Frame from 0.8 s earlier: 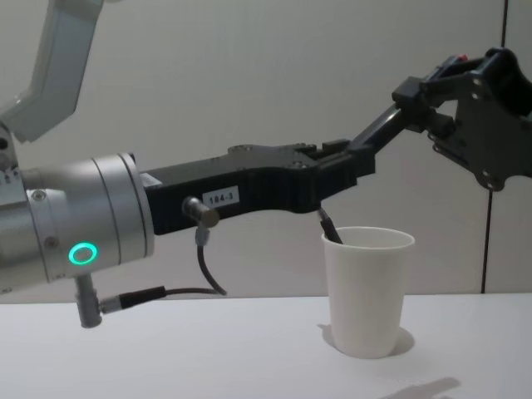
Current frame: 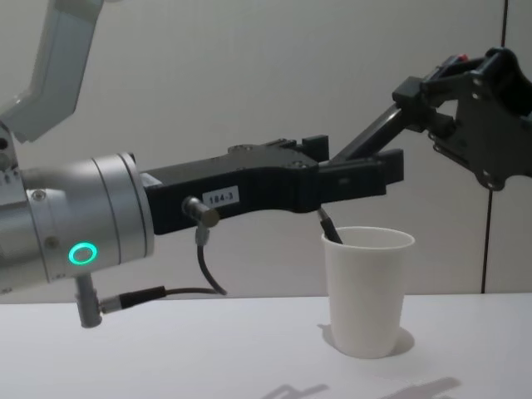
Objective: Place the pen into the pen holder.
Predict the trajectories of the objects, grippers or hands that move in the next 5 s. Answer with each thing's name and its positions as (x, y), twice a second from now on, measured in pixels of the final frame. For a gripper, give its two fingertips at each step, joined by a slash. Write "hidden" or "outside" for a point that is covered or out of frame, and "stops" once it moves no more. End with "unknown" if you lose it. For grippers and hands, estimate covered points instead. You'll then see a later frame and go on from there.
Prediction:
black marker with red ends: (395, 117) (408, 105) (426, 110) (445, 116) (452, 123) (440, 137) (423, 164) (406, 206) (390, 248) (380, 273) (379, 275)
right gripper: (404, 95)/(415, 116) (416, 82)/(427, 103) (433, 85)/(445, 101) (451, 87)/(462, 100) (457, 95)/(469, 102) (442, 112)/(455, 114) (426, 133)/(440, 134) (414, 153)/(430, 153) (401, 174)/(419, 172) (401, 181)/(427, 181) (420, 169)/(460, 176)

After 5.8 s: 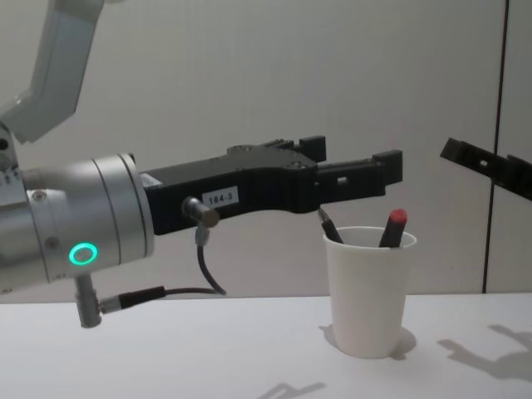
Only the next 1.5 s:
left gripper: (393, 166)/(316, 150) (360, 184)/(283, 163) (318, 198)/(242, 174) (293, 204)/(216, 178)
right gripper: (450, 150)/(515, 167) (446, 178)/(512, 190) (451, 206)/(521, 205) (459, 217)/(530, 209)

